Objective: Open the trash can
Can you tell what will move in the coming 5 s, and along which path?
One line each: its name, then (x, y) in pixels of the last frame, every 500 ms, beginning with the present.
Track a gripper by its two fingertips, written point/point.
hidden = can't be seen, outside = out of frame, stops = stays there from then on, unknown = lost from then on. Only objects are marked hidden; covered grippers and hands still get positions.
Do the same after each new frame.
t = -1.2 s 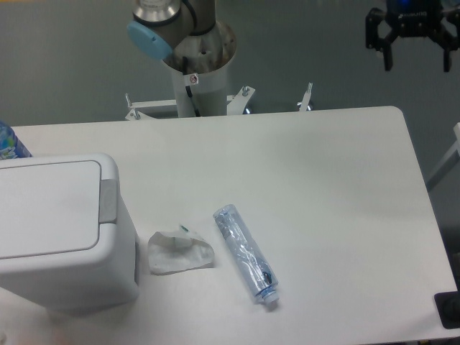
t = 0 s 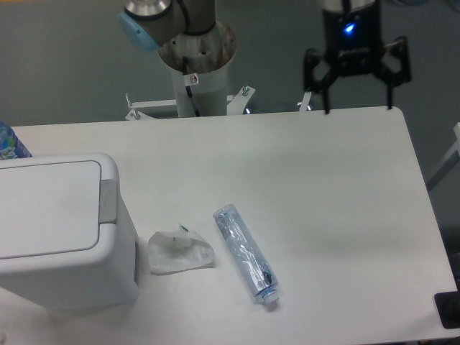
gripper: (393, 104)/(335, 108) (313, 142)/(257, 152) (252, 168)/(197, 177) (198, 201)/(140, 210) (185, 204)/(128, 211) (171, 204)/(114, 210) (169, 204)/(113, 210) (168, 204)/(113, 210) (169, 205)/(113, 210) (172, 205)/(116, 211) (288, 167)/(233, 184)

